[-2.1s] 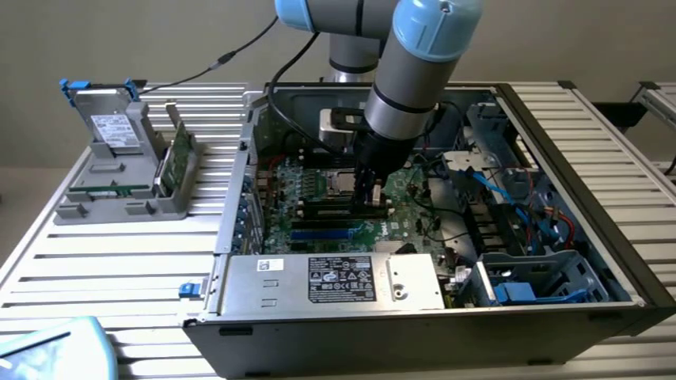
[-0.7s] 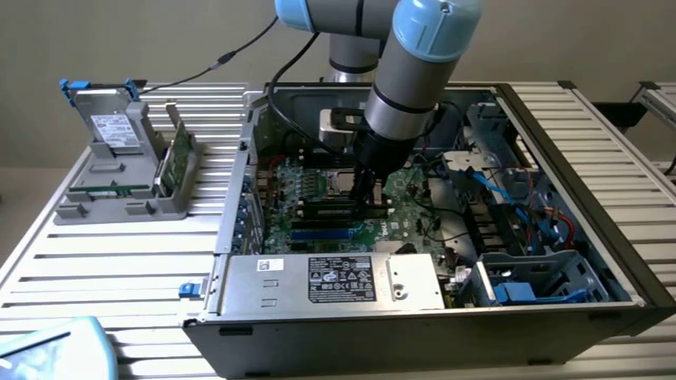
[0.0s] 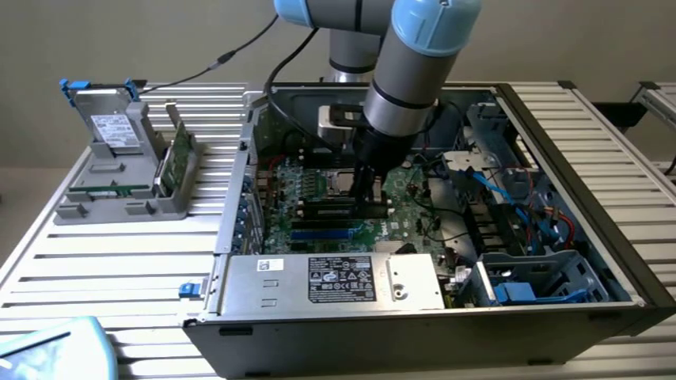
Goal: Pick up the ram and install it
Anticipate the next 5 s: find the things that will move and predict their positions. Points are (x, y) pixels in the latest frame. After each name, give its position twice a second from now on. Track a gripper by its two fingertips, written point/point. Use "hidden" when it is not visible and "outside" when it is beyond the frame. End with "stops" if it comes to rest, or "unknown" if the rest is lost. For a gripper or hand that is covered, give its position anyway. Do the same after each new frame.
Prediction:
gripper: (355, 197)/(356, 215) (355, 193)/(357, 211) (356, 190)/(357, 208) (355, 188)/(356, 205) (353, 186)/(355, 204) stops

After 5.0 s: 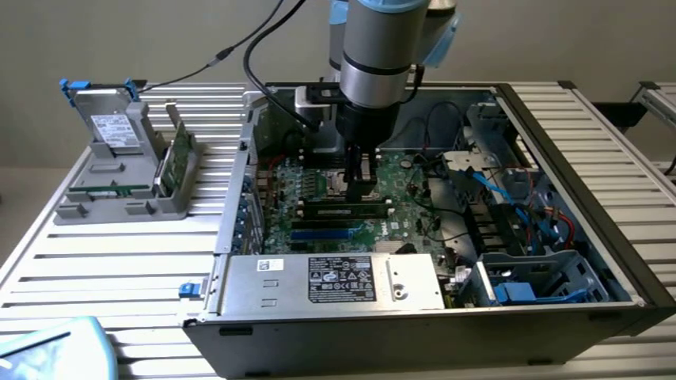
gripper: (351, 182)/(353, 199) (351, 182)/(353, 199) (351, 187)/(352, 195) (352, 191)/(352, 191) (352, 191)/(352, 191) (352, 191)/(352, 191) (355, 191)/(355, 191) (359, 190)/(359, 191) (364, 190)/(364, 191) stops

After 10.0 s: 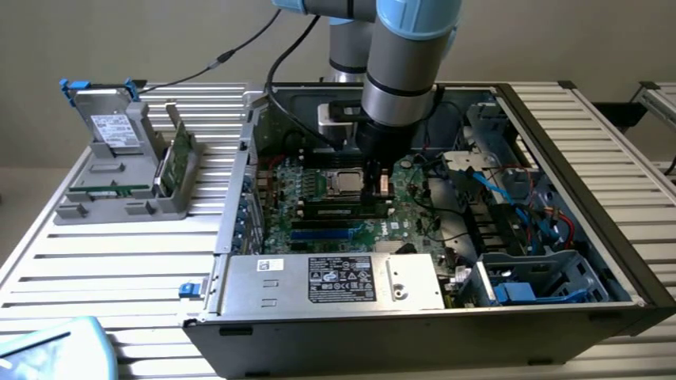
gripper: (367, 202)/(368, 202) (367, 202)/(367, 203) (367, 203)/(367, 203) (367, 203)/(367, 204) (367, 203)/(367, 204) (368, 201)/(368, 201) (367, 199)/(367, 199) (364, 199)/(364, 199) (359, 199)/(359, 199) (354, 199)/(354, 199) (352, 199)/(352, 199)

